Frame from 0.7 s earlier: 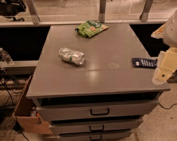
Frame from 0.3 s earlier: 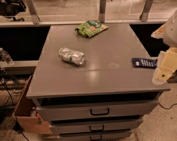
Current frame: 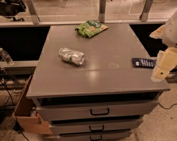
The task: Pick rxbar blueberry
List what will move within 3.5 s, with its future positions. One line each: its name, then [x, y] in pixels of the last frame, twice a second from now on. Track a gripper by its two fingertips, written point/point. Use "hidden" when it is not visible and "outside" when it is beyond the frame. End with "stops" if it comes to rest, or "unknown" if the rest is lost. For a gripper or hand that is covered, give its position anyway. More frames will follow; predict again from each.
dark blue RXBAR blueberry bar: [146, 63] [146, 63] [146, 63] [146, 63] [145, 61] [142, 57] [135, 50] [130, 46]
robot gripper: [155, 80]/[150, 36] [154, 72]/[152, 35] [152, 69]/[153, 39] [149, 67]/[153, 46] [145, 64]/[148, 52] [141, 59]/[142, 53] [135, 53]/[136, 46] [131, 48]/[132, 41]

